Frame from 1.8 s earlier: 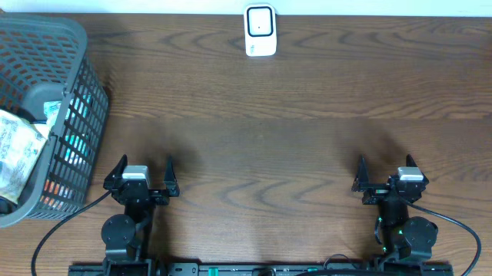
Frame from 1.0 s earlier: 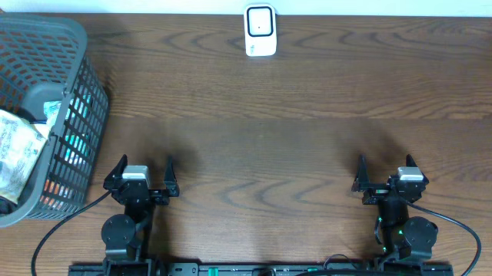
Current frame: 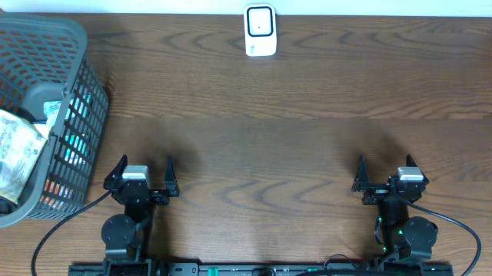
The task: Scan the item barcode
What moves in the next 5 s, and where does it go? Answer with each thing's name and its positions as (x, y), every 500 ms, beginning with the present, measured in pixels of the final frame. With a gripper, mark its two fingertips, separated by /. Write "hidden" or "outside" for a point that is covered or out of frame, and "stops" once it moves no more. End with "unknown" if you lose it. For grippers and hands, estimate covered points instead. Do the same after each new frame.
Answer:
white snack bag: (15, 153) (15, 153) (15, 153) (15, 153) hidden (15, 153) (15, 153) (16, 153) (17, 152) (19, 147) (32, 149)
robot's left gripper: (127, 157)/(168, 157) (127, 157)/(168, 157) (126, 142)/(171, 152) (102, 122)/(157, 136) (69, 49)/(130, 57) outside/(20, 68) outside/(37, 135) outside/(22, 142) outside/(29, 156) outside outside

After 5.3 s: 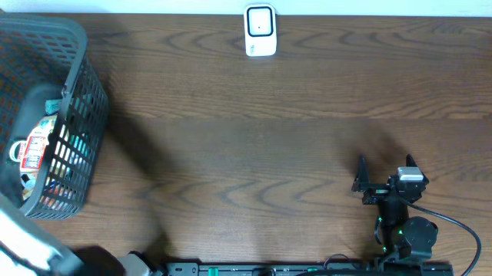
white snack bag: (42, 153) (42, 153) (42, 153) (40, 152) (31, 150) hidden hidden (184, 58) (252, 92) (257, 110) (257, 110)
teal tissue pack: (74, 149) (74, 149) (74, 149) (73, 149) (65, 154) (61, 156) (61, 156) hidden (61, 156) stops
dark packet with white ring logo: (22, 152) (22, 152) hidden hidden hidden hidden (13, 159) stops
robot's left gripper: outside (25, 126)/(61, 109) (39, 154)/(76, 140) (25, 158)/(63, 146) (28, 162)/(36, 159) outside (2, 33)/(4, 32) (217, 47)/(218, 47) (248, 88)/(269, 85) (106, 39)/(140, 28) outside

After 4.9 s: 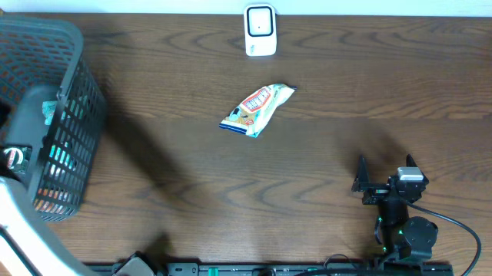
white snack bag: (257, 110) (257, 110) (257, 110) (257, 110) (257, 110) (257, 110) (262, 109) (270, 108) (279, 108) stops
teal tissue pack: (61, 156) (61, 156) (61, 156) (62, 156) hidden (71, 44) (104, 59) (158, 83) (211, 107) (228, 115) (221, 113)
robot's left gripper: outside (20, 155)/(38, 129) (43, 174)/(59, 153) (60, 160)/(62, 157) (20, 123)/(21, 122) outside (164, 67)/(166, 67) (202, 109)/(204, 109) (243, 118)/(245, 118) (205, 103)/(212, 102) (183, 79)/(208, 72)

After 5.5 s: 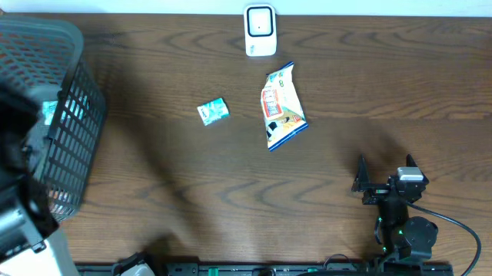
orange tissue pack: (52, 201) (52, 201) (52, 201) (52, 202) hidden hidden hidden hidden (65, 67) (181, 77) (231, 115)
robot's left gripper: outside outside (16, 209)/(34, 171) (31, 210)/(43, 170) (33, 213)/(47, 174) (42, 219)/(58, 184) (56, 204)/(57, 202) (18, 163)/(19, 158) (33, 76)/(35, 70) (195, 76)/(200, 74) (221, 111)/(250, 106)

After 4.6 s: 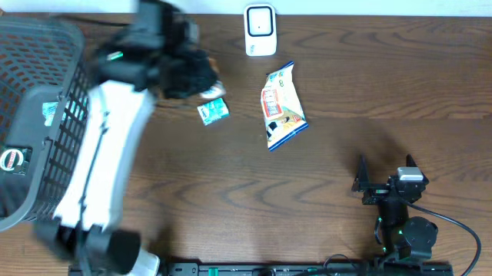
orange tissue pack: (210, 79) (236, 123) stops
crinkled mint-green pouch: (64, 110) (64, 110) (64, 110) (64, 110) (64, 110) (64, 111) (58, 117) (28, 106) (66, 84) (203, 74) (246, 100)
robot's left gripper: (211, 82)/(216, 81) (219, 110)/(251, 105) (33, 82)/(69, 51) outside (11, 127)/(29, 92) (44, 126)/(66, 99) (63, 120)/(65, 118) outside (48, 58)/(51, 53) (207, 67)/(211, 66) (238, 91)/(252, 87)

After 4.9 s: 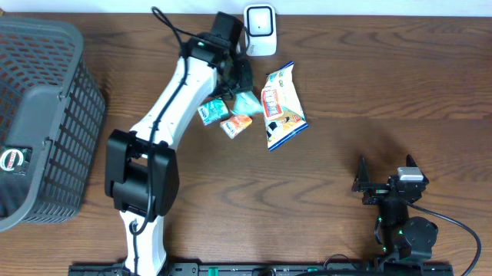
robot's left gripper: (236, 89)/(248, 85) (218, 79)/(238, 73) outside/(19, 77) outside outside/(10, 135) (5, 167)/(19, 140) (4, 165)/(19, 139) (10, 169)/(24, 144) (11, 175)/(19, 159) outside (32, 77)/(33, 72)

